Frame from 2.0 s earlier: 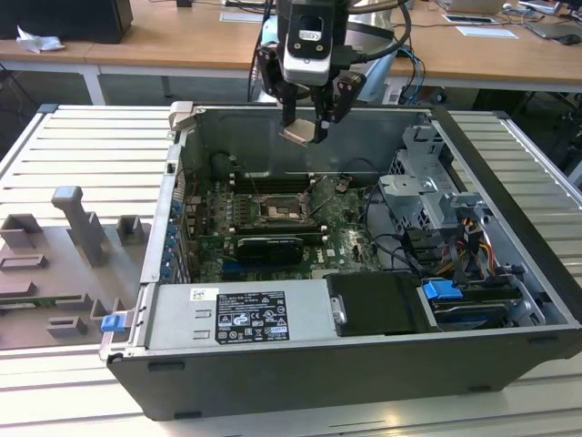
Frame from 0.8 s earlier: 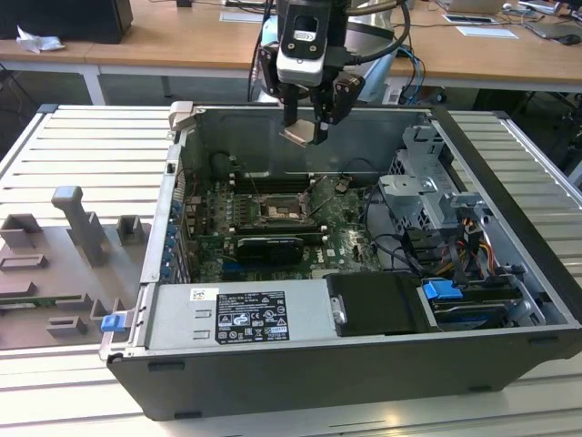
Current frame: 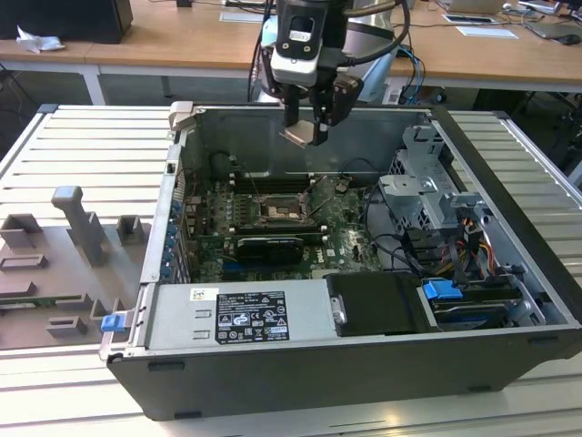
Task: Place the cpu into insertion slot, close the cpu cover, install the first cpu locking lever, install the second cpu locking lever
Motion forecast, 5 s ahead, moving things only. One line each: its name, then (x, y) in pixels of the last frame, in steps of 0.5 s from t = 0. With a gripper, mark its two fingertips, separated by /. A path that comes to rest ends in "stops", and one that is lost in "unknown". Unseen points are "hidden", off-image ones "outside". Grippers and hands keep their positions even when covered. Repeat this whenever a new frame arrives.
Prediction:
gripper: (317, 144)/(293, 129) (317, 145)/(294, 130) (316, 147)/(296, 131) (316, 150)/(297, 133) (315, 154)/(296, 137) stops

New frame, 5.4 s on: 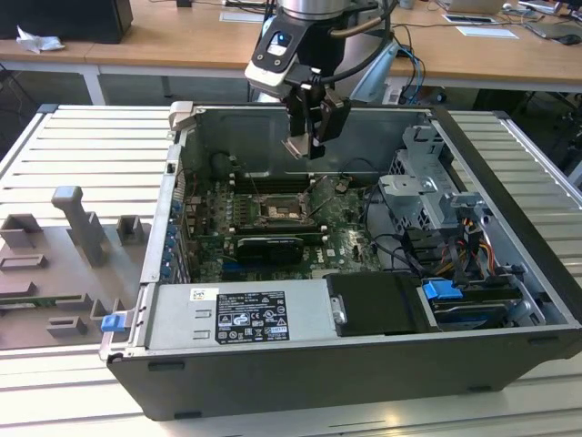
silver cpu chip: (303, 146) (303, 146) (303, 147) (303, 149) (304, 150) (304, 152) (304, 153) stops
gripper: (314, 158)/(298, 140) (314, 159)/(299, 141) (314, 160)/(299, 142) (313, 161)/(299, 143) (313, 163)/(300, 144) (312, 165)/(301, 146) (312, 166)/(301, 147) (311, 167)/(301, 148) stops

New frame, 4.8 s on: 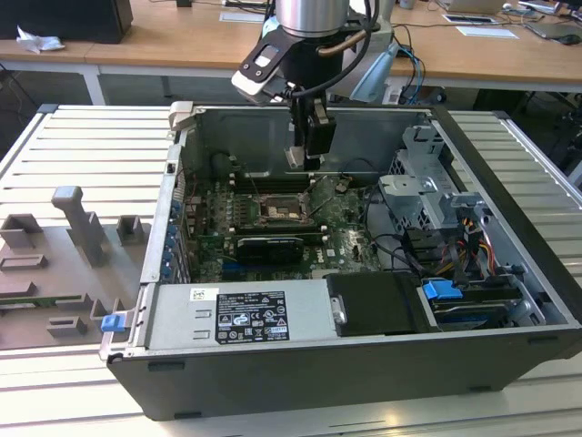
silver cpu chip: (305, 157) (305, 158) (305, 160) (305, 161) (305, 161) (304, 163) (304, 164) (304, 165) stops
gripper: (310, 170)/(302, 151) (310, 172)/(303, 152) (309, 173)/(303, 153) (309, 174)/(303, 154) (308, 175)/(303, 155) (308, 176)/(303, 156) (308, 178)/(303, 158) (307, 179)/(303, 159) stops

